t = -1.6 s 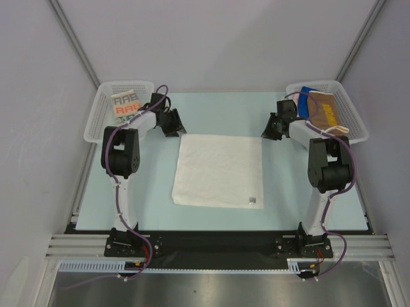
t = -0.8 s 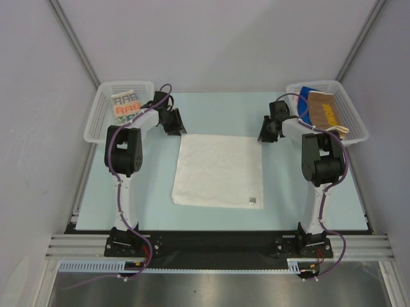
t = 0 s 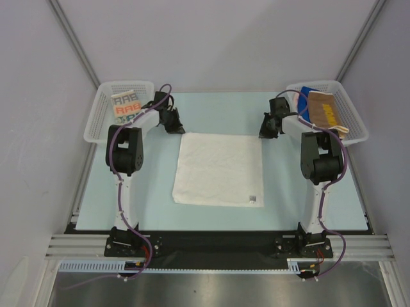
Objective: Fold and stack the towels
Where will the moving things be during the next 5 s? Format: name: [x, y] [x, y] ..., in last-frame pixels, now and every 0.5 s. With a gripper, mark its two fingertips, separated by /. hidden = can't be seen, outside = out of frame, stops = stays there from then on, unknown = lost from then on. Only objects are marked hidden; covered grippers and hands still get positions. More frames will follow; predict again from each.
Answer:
white towel: [220, 170] [220, 165] [220, 162] stops
robot's left gripper: [184, 133]/[184, 133] [183, 125]/[183, 125] [180, 125]/[186, 122] [179, 129]/[185, 126] [180, 129]/[185, 127] [181, 129]/[185, 127] [182, 128]/[186, 126] [183, 128]/[188, 126] [184, 129]/[185, 129] stops
robot's right gripper: [261, 136]/[261, 136] [260, 129]/[261, 130] stops

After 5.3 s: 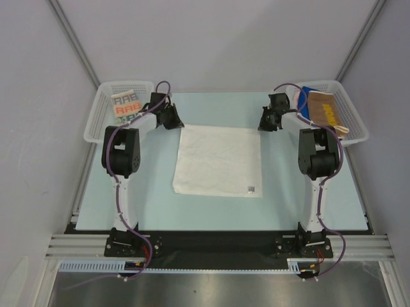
robot's left gripper: [183, 126]/[183, 126] [183, 122]/[183, 122] [179, 134]/[179, 134] [173, 159]/[180, 156] [177, 142]/[182, 139] [188, 151]/[192, 149] [185, 158]/[190, 156] [177, 158]/[182, 155] [177, 160]/[183, 157] stops
robot's right gripper: [260, 129]/[260, 129] [262, 122]/[262, 122] [263, 133]/[263, 133] [261, 154]/[266, 156] [260, 146]/[266, 149] [248, 148]/[251, 149] [256, 159]/[258, 161] [260, 157]/[264, 160] stops

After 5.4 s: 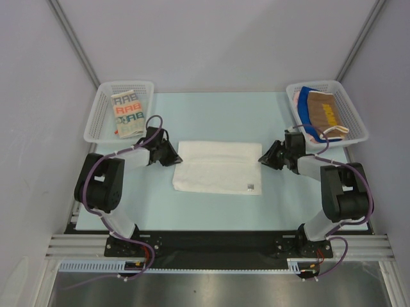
robot's left gripper: [180, 161]/[181, 160] [181, 155]/[181, 155] [179, 153]/[179, 153] [177, 159]/[177, 159] [176, 166]/[176, 166] [175, 172]/[175, 172] [175, 176]/[175, 176] [174, 181]/[174, 181] [175, 188]/[175, 188] [174, 189]/[177, 188] [175, 159]/[181, 157]
robot's right gripper: [260, 160]/[262, 161] [262, 160]/[262, 160] [264, 159]/[264, 159] [264, 164]/[264, 164] [262, 174]/[262, 174] [263, 177]/[263, 177] [264, 182]/[264, 182] [264, 189]/[264, 189] [263, 194]/[263, 194] [261, 195]/[264, 196] [255, 169]/[259, 171]

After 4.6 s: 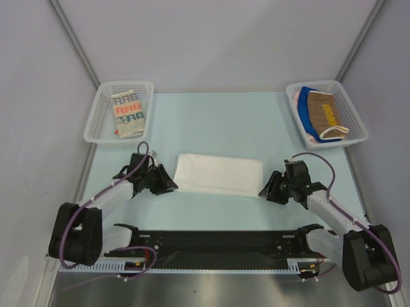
robot's left gripper: [172, 189]/[177, 187] [185, 157]/[190, 155] [200, 160]/[204, 158] [187, 157]/[191, 154] [177, 154]/[184, 150] [184, 168]/[191, 165] [182, 171]/[189, 169] [181, 166]/[190, 163] [174, 171]/[183, 168] [172, 170]/[180, 167] [175, 172]/[185, 168]
robot's right gripper: [260, 194]/[266, 198] [246, 167]/[249, 168] [233, 162]/[234, 162] [239, 160]/[239, 160] [239, 159]/[239, 160] [238, 159]/[238, 159] [255, 152]/[256, 152] [231, 158]/[232, 159] [232, 178]/[233, 178] [242, 175]/[243, 176] [244, 165]/[248, 166]

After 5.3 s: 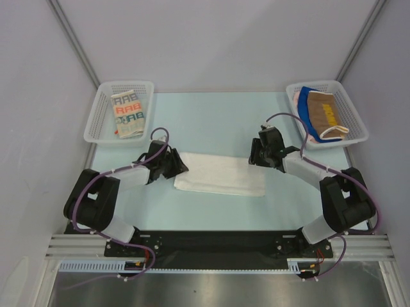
white towel: [220, 175] [221, 174] [212, 178] [197, 185] [193, 186] [193, 186] [193, 187] [194, 189] stops
robot's left gripper: [180, 173]/[187, 170] [183, 170]/[185, 170] [177, 161]/[181, 160] [171, 156]/[182, 154] [169, 140]/[181, 137] [173, 167]/[182, 163] [173, 168]/[181, 163] [171, 139]/[184, 135] [177, 138]/[190, 139] [183, 144]/[194, 143] [187, 147]/[196, 146]
robot's right gripper: [250, 160]/[259, 162] [250, 151]/[259, 151] [242, 177]/[250, 177] [212, 208]/[220, 206] [213, 159]/[226, 159] [196, 148]/[206, 148] [187, 145]/[195, 145] [195, 150]/[196, 150] stops

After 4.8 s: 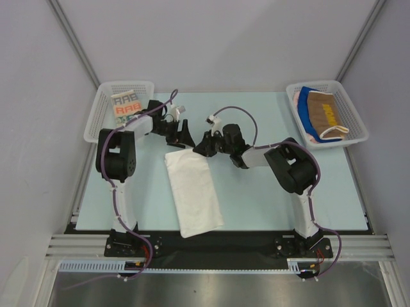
white towel: [194, 192] [194, 192] [194, 192] [195, 190] [195, 188] [195, 189] [194, 191] [187, 193] [177, 190] [167, 185] [151, 179]
robot's left gripper: [186, 147]/[195, 146] [189, 147]/[196, 145] [189, 148]/[194, 146] [188, 150]/[193, 148] [187, 152]/[192, 149] [188, 152]/[190, 151] [184, 155]/[184, 155] [162, 166]/[162, 166] [147, 164]/[147, 164] [139, 155]/[139, 155] [131, 146]/[131, 146]
robot's right gripper: [194, 149]/[195, 149] [194, 148]/[195, 148] [194, 149]/[194, 149] [197, 146]/[197, 146] [198, 144]/[198, 144] [197, 145]/[198, 145] [194, 147]/[201, 144] [198, 150]/[209, 147] [188, 182]/[199, 176] [181, 195]/[191, 188] [165, 207]/[172, 201]

